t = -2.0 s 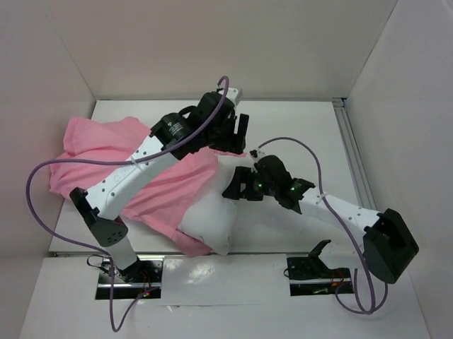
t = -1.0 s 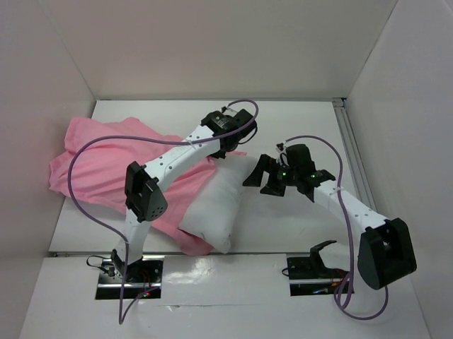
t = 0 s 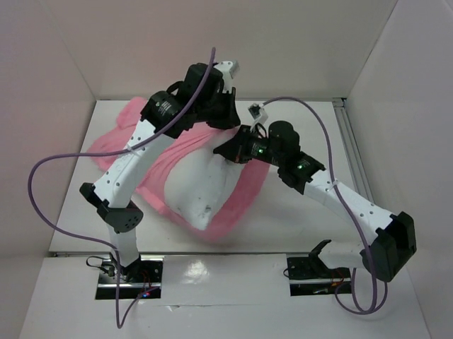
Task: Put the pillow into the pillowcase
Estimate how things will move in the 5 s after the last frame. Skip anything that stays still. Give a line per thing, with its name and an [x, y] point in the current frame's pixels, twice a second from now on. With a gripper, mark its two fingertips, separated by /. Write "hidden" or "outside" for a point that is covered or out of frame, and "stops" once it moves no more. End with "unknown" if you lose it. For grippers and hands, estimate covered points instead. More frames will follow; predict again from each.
white pillow: [182, 162] [200, 150] [209, 143] [210, 143] [209, 142] [205, 140] [195, 130] [201, 123] [179, 152] [181, 163] [181, 164]
pink pillowcase: [178, 164] [196, 138] [194, 131] [195, 131] [194, 131] [193, 131] [190, 134] [185, 134] [163, 154] [163, 164] [162, 165]
robot's left gripper: [241, 122]/[241, 122] [245, 151]/[252, 152] [193, 157]/[218, 164] [176, 168]/[198, 173] [185, 166]/[188, 166] [200, 161]/[200, 161] [215, 143]/[215, 143] [226, 102]/[226, 102] [216, 173]/[234, 175] [223, 133]/[243, 136] [220, 138]/[237, 142]
robot's right gripper: [214, 151]/[214, 151] [233, 164]/[233, 164] [271, 158]/[285, 166] [253, 182]/[267, 189] [230, 193]/[245, 199] [226, 173]/[226, 173] [214, 157]/[214, 157] [227, 105]/[227, 105] [237, 191]/[245, 193] [262, 165]/[274, 170] [257, 162]/[267, 169]

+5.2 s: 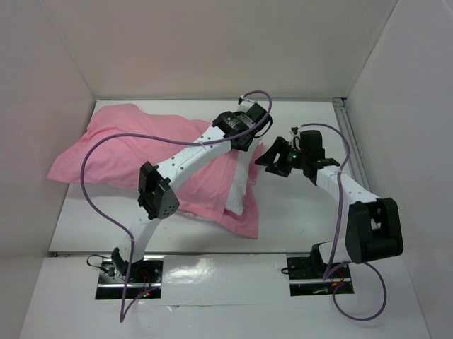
white pillow: [181, 164] [181, 164] [182, 162] [181, 158] [173, 163] [167, 165] [162, 166] [164, 164] [172, 155] [177, 148] [174, 147]
pink pillowcase: [161, 165] [161, 164] [163, 163] [164, 160] [155, 164] [150, 167] [147, 168] [150, 167] [163, 161] [169, 157] [159, 156]
robot's left gripper: [222, 139]/[237, 143] [226, 141]/[243, 146] [232, 142]/[232, 142] [247, 124]/[247, 124] [244, 141]/[244, 141] [236, 140]/[248, 141] [212, 154]/[237, 161] [217, 173]/[217, 173] [207, 142]/[207, 142] [214, 142]/[214, 142] [211, 139]/[211, 139]
robot's right gripper: [256, 162]/[265, 169] [253, 159]/[262, 166] [244, 160]/[251, 167] [228, 139]/[228, 139] [218, 161]/[218, 161] [220, 159]/[227, 164] [270, 152]/[286, 161] [275, 165]/[292, 174] [268, 154]/[273, 157] [225, 158]/[236, 161] [215, 164]/[225, 166]

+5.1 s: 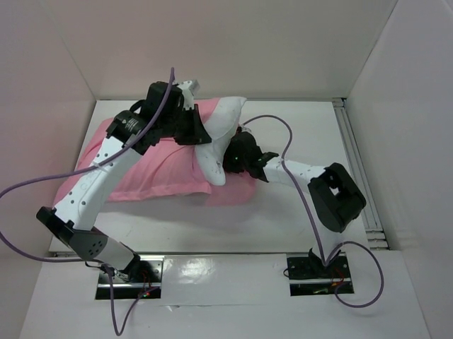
white pillow: [173, 147] [173, 150] [173, 154] [174, 156] [176, 159] [176, 162] [174, 161] [173, 160] [173, 161] [189, 162] [195, 165]
pink pillowcase: [157, 155] [161, 157] [164, 158] [166, 159] [167, 163] [168, 167] [166, 166] [164, 165] [165, 164] [177, 163] [183, 165]
robot's left gripper: [210, 139]/[210, 139] [204, 138]/[204, 138] [203, 153]/[203, 153] [213, 173]/[213, 173] [224, 167]/[224, 167] [225, 169]/[225, 169] [221, 166]/[221, 166] [212, 167]/[212, 167] [210, 176]/[210, 176] [224, 154]/[242, 159] [244, 136]/[265, 142]
robot's right gripper: [220, 165]/[223, 165] [247, 152]/[247, 152] [258, 152]/[258, 152] [274, 158]/[274, 158] [265, 160]/[270, 162] [249, 160]/[257, 161] [240, 173]/[257, 175] [254, 166]/[254, 166] [264, 149]/[264, 149] [267, 143]/[267, 143] [271, 143]/[271, 143]

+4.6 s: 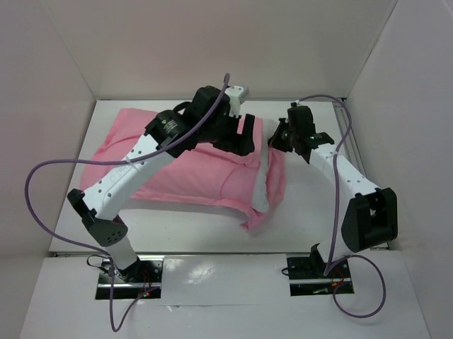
white pillow: [195, 162] [195, 166] [196, 168] [199, 170] [204, 174] [207, 179] [203, 183] [191, 188] [189, 190] [189, 191] [188, 181]
pink pillowcase: [183, 162] [184, 166] [184, 167] [186, 169] [188, 172] [189, 177] [189, 181] [184, 186] [183, 187] [181, 187] [177, 181]
robot's left gripper: [233, 141]/[254, 148] [244, 135]/[265, 140] [249, 147]/[268, 151] [255, 163]/[255, 163] [254, 172]/[254, 172] [258, 175]/[258, 175] [260, 179]/[260, 179] [244, 176]/[260, 183] [219, 195]/[239, 210] [212, 220]/[233, 234] [223, 206]/[223, 206]
robot's right gripper: [268, 143]/[268, 143] [271, 146]/[271, 146] [276, 155]/[276, 155] [281, 158]/[281, 158] [278, 151]/[278, 151] [277, 130]/[277, 130] [280, 167]/[280, 167] [292, 159]/[305, 165] [282, 175]/[299, 181] [264, 197]/[280, 204] [254, 200]/[269, 205]

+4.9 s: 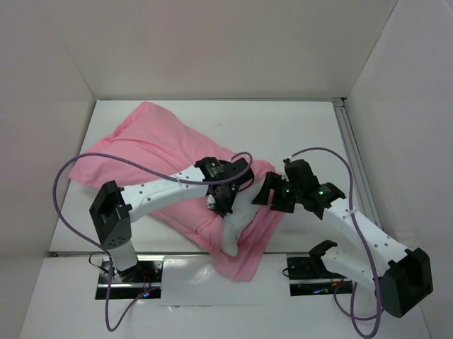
white pillow: [189, 183] [182, 172] [178, 163] [176, 160] [174, 157] [175, 157] [176, 159] [176, 161] [176, 162] [176, 162] [173, 166]
pink pillowcase: [178, 183] [171, 173] [165, 165] [163, 163] [163, 160] [166, 160] [167, 161] [167, 163] [168, 165] [168, 165] [168, 170]
robot's left gripper: [222, 215]/[222, 215] [227, 179]/[227, 179] [224, 173]/[224, 173] [223, 168]/[223, 168] [218, 154]/[218, 154] [226, 167]/[226, 167] [228, 163]/[228, 163] [219, 156]/[235, 155] [237, 154]/[244, 154] [231, 151]/[231, 151] [230, 153]/[230, 153]
robot's right gripper: [254, 202]/[271, 207] [249, 190]/[264, 194] [243, 177]/[254, 180] [251, 179]/[251, 179] [256, 163]/[256, 163] [242, 158]/[242, 158] [244, 184]/[244, 184] [241, 175]/[241, 175] [246, 175]/[246, 175] [248, 178]/[248, 178] [245, 158]/[253, 158]

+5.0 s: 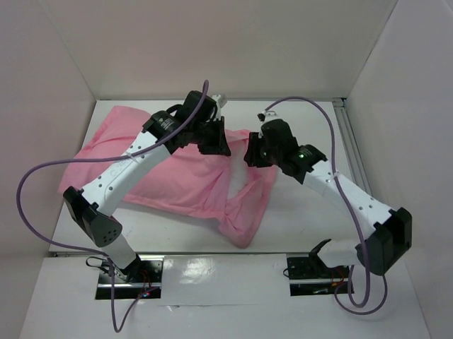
white pillow: [173, 166] [173, 166] [173, 166] [170, 166] [166, 166] [164, 164] [170, 161] [188, 159] [194, 160] [201, 154] [219, 136]
pink pillowcase: [168, 170] [168, 170] [168, 170] [166, 170] [164, 170] [162, 169] [165, 166] [182, 162] [189, 162] [196, 156] [217, 138]
robot's left gripper: [230, 153]/[230, 153] [231, 154]/[231, 154] [231, 154]/[231, 154] [219, 151]/[219, 151] [217, 148]/[217, 148] [217, 158]/[217, 158] [224, 143]/[224, 143] [270, 138]/[273, 137] [198, 145]/[216, 145] [159, 192]/[179, 188] [186, 150]/[203, 148]
robot's right gripper: [245, 158]/[253, 158] [253, 166]/[253, 166] [232, 144]/[232, 144] [235, 148]/[247, 148] [234, 179]/[245, 178] [219, 161]/[219, 161] [218, 160]/[218, 160] [262, 133]/[270, 138] [284, 131]/[303, 140] [252, 166]/[269, 165] [284, 164]/[284, 164]

